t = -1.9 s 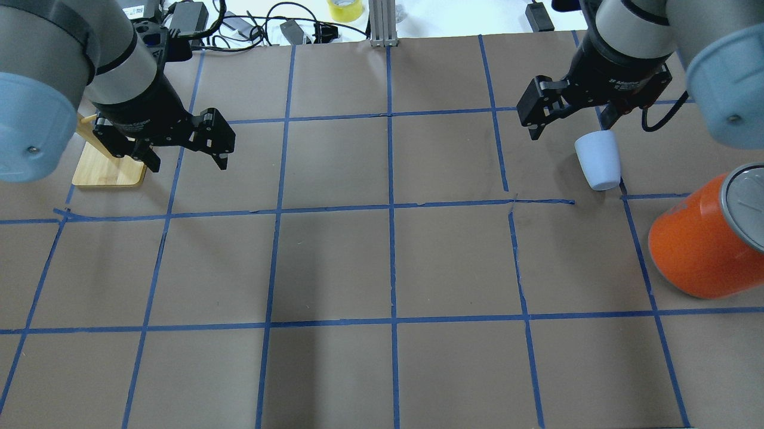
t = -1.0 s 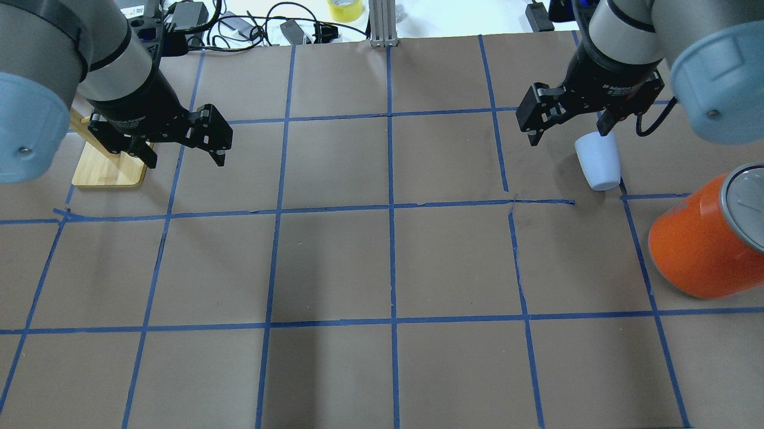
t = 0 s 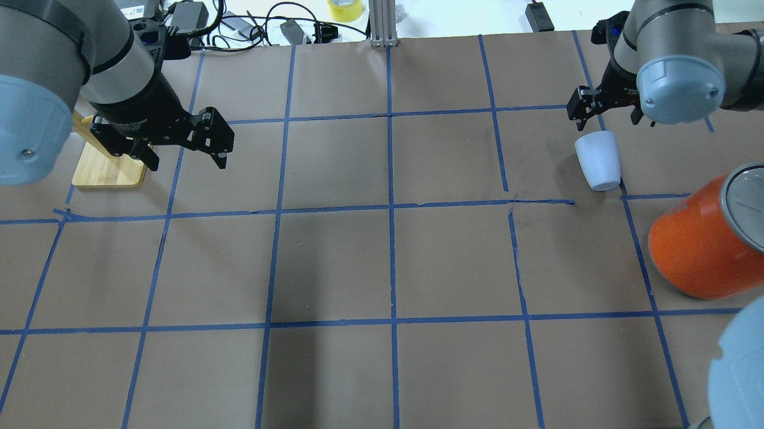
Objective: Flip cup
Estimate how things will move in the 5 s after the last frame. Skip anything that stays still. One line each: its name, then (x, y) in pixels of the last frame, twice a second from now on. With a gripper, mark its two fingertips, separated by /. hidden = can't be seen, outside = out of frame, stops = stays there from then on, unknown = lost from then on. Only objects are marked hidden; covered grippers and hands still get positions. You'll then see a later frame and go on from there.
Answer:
pale blue cup: (599, 160) (599, 160) (599, 160) (599, 160) (596, 155) (587, 144) (562, 134) (475, 147) (431, 168) hidden hidden
robot's left gripper: (160, 166)/(222, 163) (160, 166)/(222, 163) (159, 166)/(221, 164) (160, 167)/(221, 164) (162, 173)/(223, 170) (161, 171)/(222, 169) (158, 155)/(220, 153) (132, 141)/(195, 138) (123, 142)/(186, 137) stops
robot's right gripper: (582, 126)/(632, 120) (585, 135)/(632, 131) (577, 144)/(621, 140) (573, 151)/(614, 148) (573, 151)/(614, 147) (574, 150)/(609, 147) (532, 122)/(569, 113) (442, 140)/(475, 121) (401, 171)/(425, 144) (376, 189)/(388, 157) (364, 198)/(369, 165)

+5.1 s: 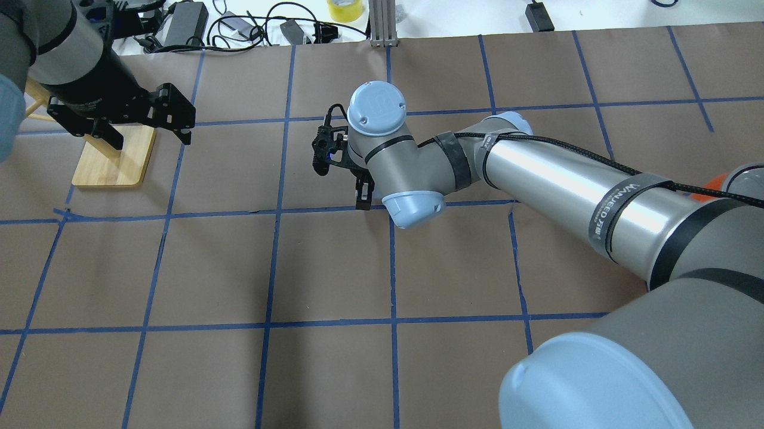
robot's left gripper: (124, 145)/(186, 139) (125, 146)/(187, 141) (125, 147)/(187, 141) (125, 148)/(187, 143) (126, 149)/(187, 144) (132, 153)/(193, 148) (194, 171)/(244, 162) (258, 168)/(297, 153) (305, 179)/(339, 162) (329, 189)/(362, 173) (345, 192)/(367, 178)
robot's right gripper: (363, 199)/(367, 166) (356, 207)/(356, 173) (355, 212)/(355, 179) (354, 214)/(354, 176) (351, 207)/(350, 167) (361, 186)/(366, 143) (396, 159)/(417, 120) (456, 143)/(501, 118) (521, 116)/(581, 105) (536, 102)/(604, 97) (526, 121)/(592, 113)

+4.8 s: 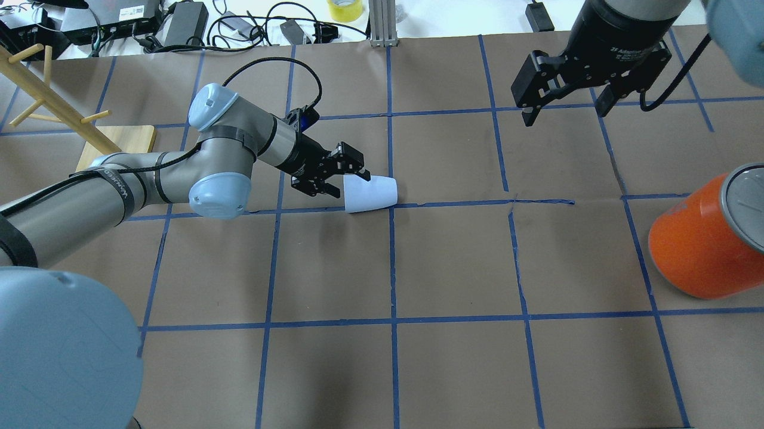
pale blue cup: (370, 193) (359, 184) (342, 172) (293, 138) (233, 126) (220, 133) (222, 142) stops
robot's left gripper: (339, 193)/(368, 175) (353, 175)/(361, 169) (346, 153)/(348, 151) (304, 120)/(306, 119) (242, 113)/(245, 113) (231, 120)/(234, 120) (233, 130)/(235, 130) (219, 126)/(242, 127) (189, 117)/(236, 118) (154, 127)/(211, 124) (144, 157)/(207, 149)
robot's right gripper: (528, 120)/(594, 112) (529, 118)/(594, 110) (523, 120)/(586, 114) (532, 93)/(599, 86) (534, 90)/(602, 82) (534, 86)/(602, 79) (541, 98)/(608, 90) (551, 99)/(620, 88) stops

